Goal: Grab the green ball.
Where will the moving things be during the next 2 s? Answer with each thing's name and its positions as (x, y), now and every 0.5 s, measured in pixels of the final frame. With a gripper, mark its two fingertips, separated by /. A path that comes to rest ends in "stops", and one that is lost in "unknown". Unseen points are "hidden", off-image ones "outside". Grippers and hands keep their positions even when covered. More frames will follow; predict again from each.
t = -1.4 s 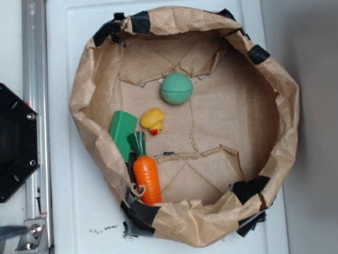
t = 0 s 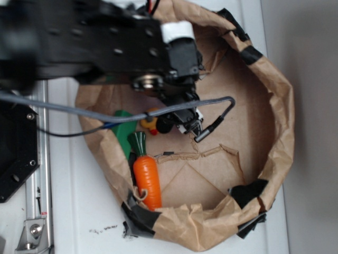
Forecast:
green dimpled ball: hidden hidden hidden (181, 92) (198, 106)
robot's right gripper: (157, 81)/(186, 122) (168, 73)/(192, 109) (173, 79)/(187, 104) (178, 88)/(187, 112) (194, 105)/(198, 139)

